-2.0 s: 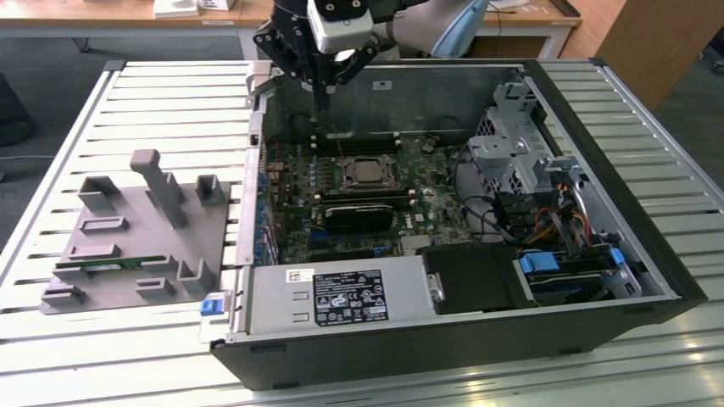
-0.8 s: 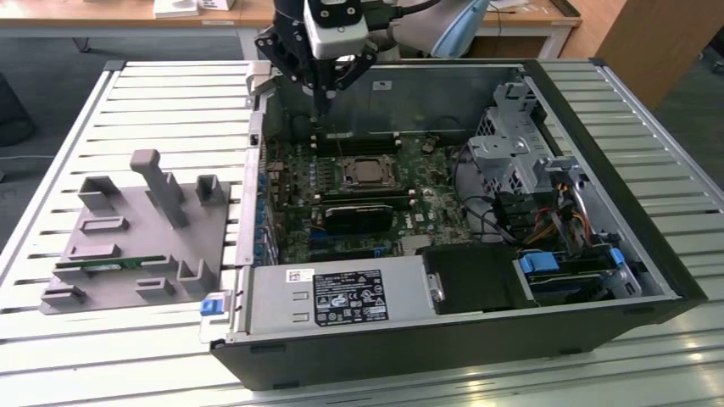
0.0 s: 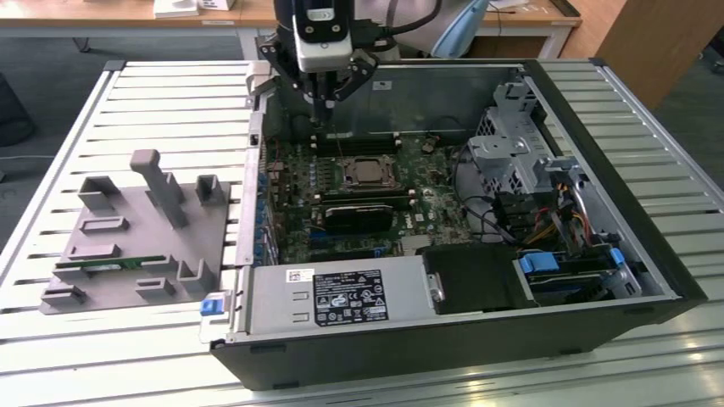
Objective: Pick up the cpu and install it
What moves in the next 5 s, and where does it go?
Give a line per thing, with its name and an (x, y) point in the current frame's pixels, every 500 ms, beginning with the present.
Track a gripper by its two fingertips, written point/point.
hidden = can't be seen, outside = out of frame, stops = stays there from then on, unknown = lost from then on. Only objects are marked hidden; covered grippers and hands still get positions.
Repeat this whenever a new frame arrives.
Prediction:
gripper: (325, 127)/(325, 127) (326, 130)/(325, 130) (328, 131)/(327, 131) (329, 131)/(328, 131) (330, 135)/(330, 135) (334, 139)/(334, 139) (335, 142)/(335, 142) (339, 145)/(338, 145) (342, 149)/(342, 149) (342, 153)/(342, 153) (344, 156)/(344, 156)

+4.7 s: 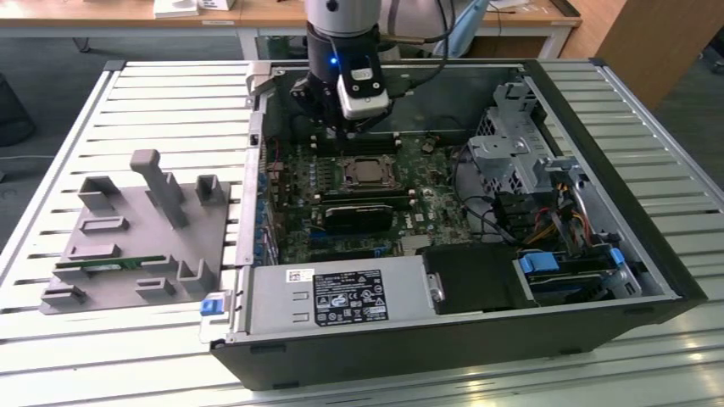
gripper: (343, 154)/(343, 154) (345, 158)/(345, 158) (345, 162)/(345, 161) (347, 163)/(347, 163) (349, 163)/(348, 163) (350, 167)/(350, 167) stops

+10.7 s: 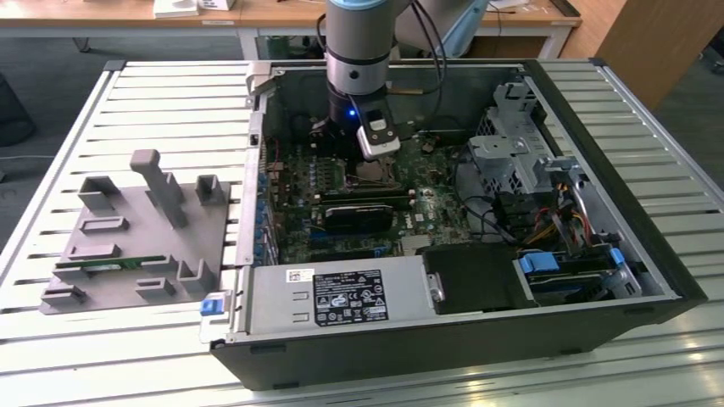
gripper: (352, 179)/(351, 179) (352, 178)/(351, 178) (352, 176)/(351, 176) (352, 175)/(351, 175) (352, 173)/(351, 173) (352, 172)/(351, 172) (356, 172)/(356, 171) (365, 171)/(365, 171) (370, 171)/(369, 170) (370, 166)/(370, 166) (371, 159)/(370, 159)

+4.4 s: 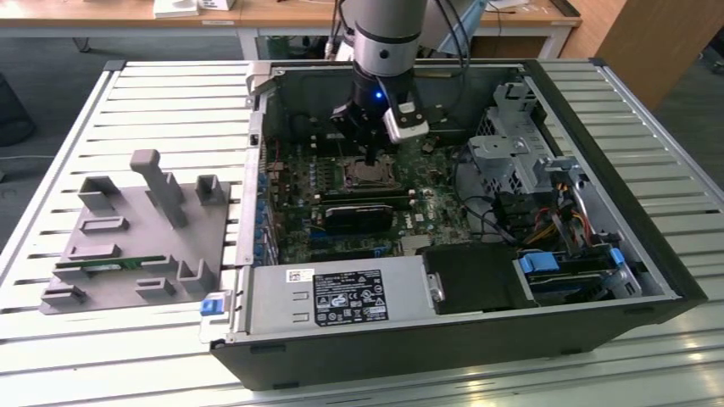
gripper: (370, 167)/(370, 167) (371, 161)/(370, 161) (371, 155)/(371, 155) (369, 152)/(369, 152) (363, 153)/(363, 152) (357, 153)/(356, 153) (346, 153)/(346, 153) (338, 152)/(338, 152) (333, 150)/(333, 150) (329, 145)/(329, 145) (328, 143)/(327, 143)

